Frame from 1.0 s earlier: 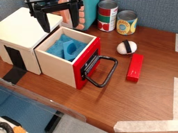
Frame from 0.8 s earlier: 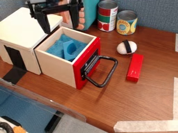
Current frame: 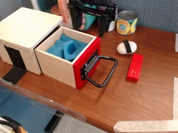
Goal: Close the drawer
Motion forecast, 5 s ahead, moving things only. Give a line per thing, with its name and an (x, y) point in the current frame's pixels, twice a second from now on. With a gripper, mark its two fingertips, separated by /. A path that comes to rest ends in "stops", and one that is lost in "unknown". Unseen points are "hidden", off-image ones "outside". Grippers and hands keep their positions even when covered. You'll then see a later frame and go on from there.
wooden drawer with red front: (70, 57) (70, 57) (70, 57) (70, 57) (70, 57) (68, 57) (61, 54) (54, 51) (47, 48) (41, 46) (34, 44)
black robot gripper: (77, 29)/(102, 36) (96, 36)/(115, 48) (111, 44)/(122, 59) (121, 51)/(123, 67) (120, 62)/(119, 78) (119, 73)/(117, 89) (111, 74)/(108, 89) (101, 73)/(99, 87) (91, 71)/(88, 86) (83, 69)/(80, 84) (75, 68)/(73, 82)

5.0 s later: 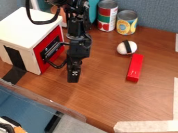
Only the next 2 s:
black robot gripper: (75, 68)/(73, 82) (81, 73)/(82, 86) (94, 75)/(97, 89) (101, 64)/(109, 82) (90, 53)/(107, 71)

